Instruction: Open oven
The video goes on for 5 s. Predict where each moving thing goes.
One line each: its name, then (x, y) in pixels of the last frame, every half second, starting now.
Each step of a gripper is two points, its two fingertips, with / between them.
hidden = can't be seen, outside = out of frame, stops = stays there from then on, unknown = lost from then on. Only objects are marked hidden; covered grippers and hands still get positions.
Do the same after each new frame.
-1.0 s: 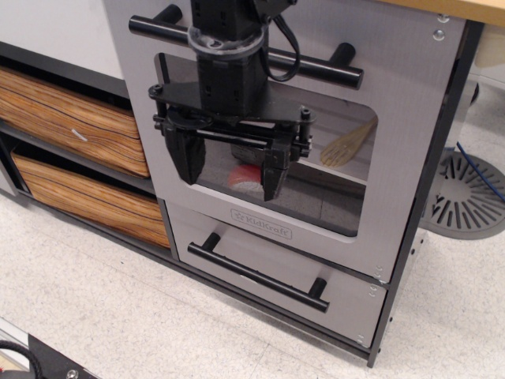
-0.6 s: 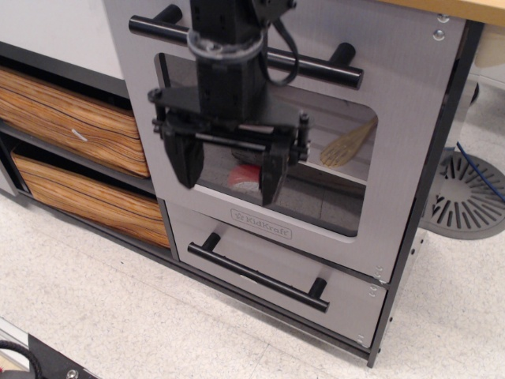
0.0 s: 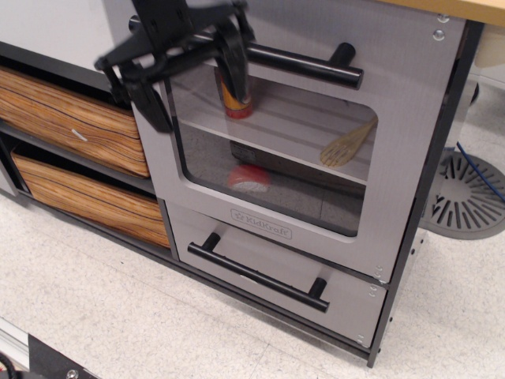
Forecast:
gray oven door with window and black handle: (277, 123) (277, 123) (277, 123) (267, 129) (260, 133) (248, 140) (243, 144) (244, 143) (242, 144) (240, 147) (237, 152)
black robot gripper: (166, 133)/(240, 103) (168, 83)/(219, 39) (177, 87)/(214, 37) (175, 118)/(215, 69) (162, 114)/(212, 66) (110, 109)/(183, 77) (86, 163)/(152, 172) (81, 120)/(156, 120) (122, 24)/(205, 9) (147, 42)/(224, 31) (170, 86)/(245, 79)

